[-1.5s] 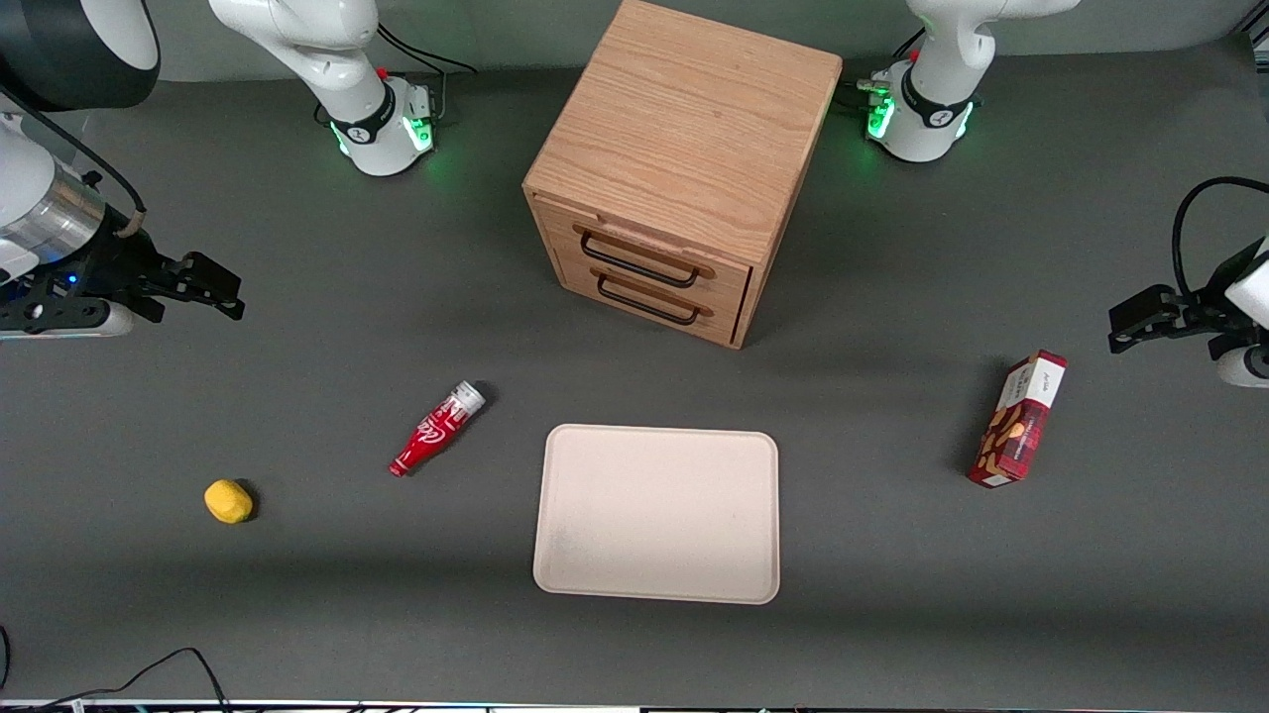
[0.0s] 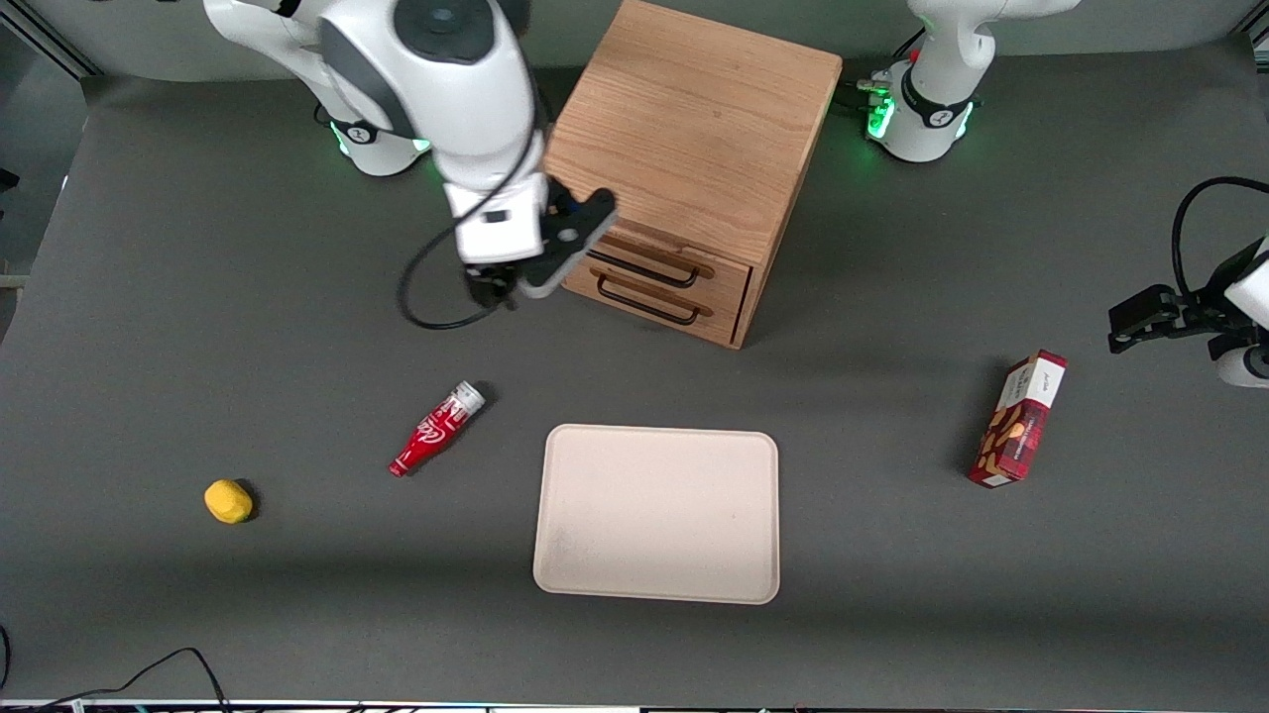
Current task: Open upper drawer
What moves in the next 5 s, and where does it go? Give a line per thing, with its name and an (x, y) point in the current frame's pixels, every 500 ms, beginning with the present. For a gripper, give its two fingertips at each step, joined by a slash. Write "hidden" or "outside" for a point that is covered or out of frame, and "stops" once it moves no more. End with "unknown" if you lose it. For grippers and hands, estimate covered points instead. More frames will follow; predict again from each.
upper wooden drawer with black handle: (672, 180) (672, 180) (672, 180) (671, 183) (664, 199) (644, 247) (624, 293) (611, 315) (609, 324) stops
gripper: (512, 304)/(560, 253) (597, 313)/(631, 258) (615, 311)/(645, 256) (619, 333)/(647, 278) (613, 352)/(638, 297) (576, 401)/(603, 345) (534, 466)/(566, 409) (517, 485)/(553, 428) (515, 492)/(553, 435) (516, 492)/(556, 436) (513, 482)/(555, 426)

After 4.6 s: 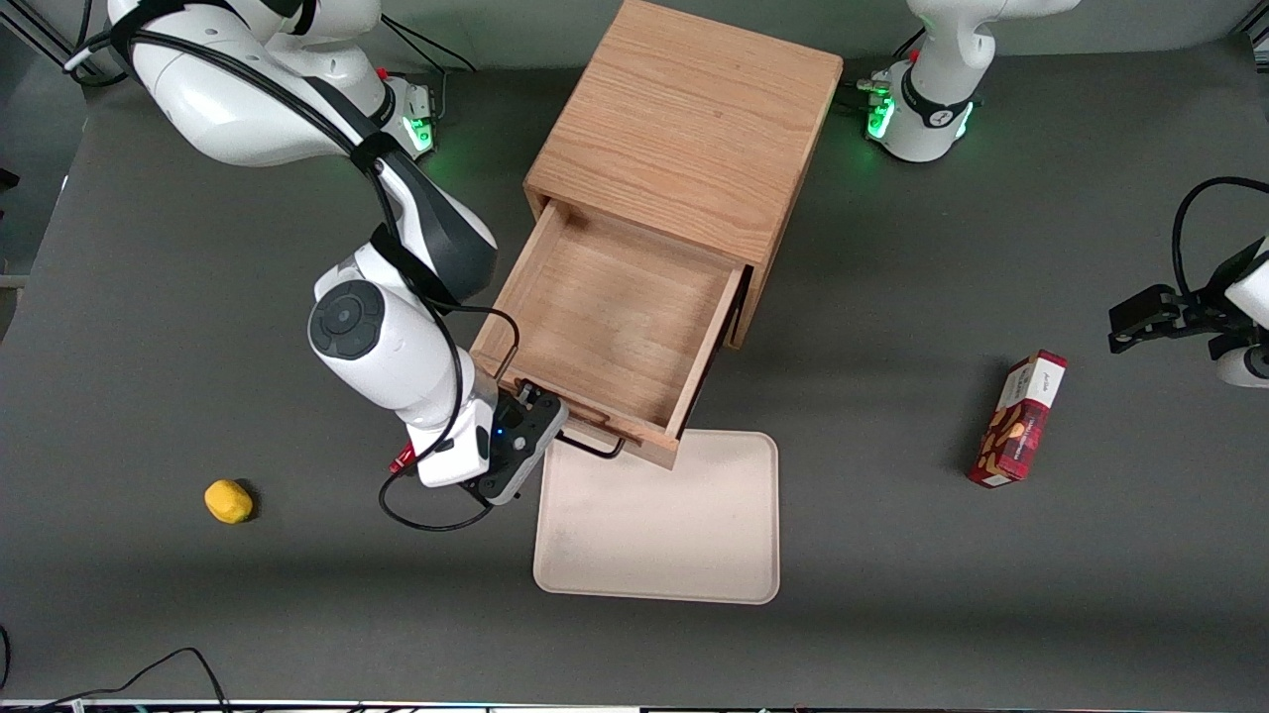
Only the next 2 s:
gripper: (516, 492)/(556, 435) (511, 481)/(553, 424) (351, 459)/(413, 402) (197, 327)/(272, 316) unknown

